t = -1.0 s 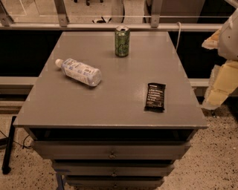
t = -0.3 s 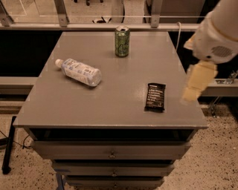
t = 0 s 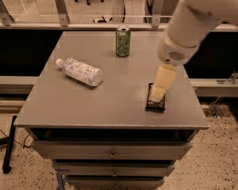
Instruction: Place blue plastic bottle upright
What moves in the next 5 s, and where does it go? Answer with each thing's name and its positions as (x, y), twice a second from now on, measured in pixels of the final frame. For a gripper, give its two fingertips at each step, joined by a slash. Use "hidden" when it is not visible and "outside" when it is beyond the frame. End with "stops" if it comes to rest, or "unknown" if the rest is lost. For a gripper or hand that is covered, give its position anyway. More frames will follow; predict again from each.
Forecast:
clear plastic bottle with blue label: (80, 72) (80, 72) (80, 72) (80, 72) (80, 72) (80, 72) (80, 72) (80, 72) (80, 72) (81, 61) (82, 50)
robot gripper with yellow fingers: (154, 99)/(161, 47) (120, 91)/(131, 46) (97, 82)/(114, 45) (85, 80)/(105, 48) (73, 79)/(97, 52) (65, 81)/(90, 53) (58, 83)/(83, 53) (59, 82)/(81, 55) (67, 81)/(78, 62) (68, 69)/(79, 52) (70, 57)/(79, 42)

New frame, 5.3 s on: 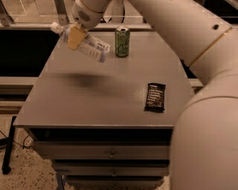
clear plastic bottle with blue label: (82, 43) (88, 32) (95, 28) (103, 30) (110, 36) (117, 42) (121, 47) (123, 52) (125, 56) stops
robot gripper with yellow fingers: (71, 49)/(79, 36) (75, 36)/(81, 24) (83, 32)/(89, 17) (93, 33)/(98, 17) (101, 39)/(106, 24) (110, 45)/(115, 30) (113, 50)/(119, 36) (116, 53)/(122, 40) (118, 57)/(124, 44) (119, 57)/(125, 45) (123, 64)/(132, 42)

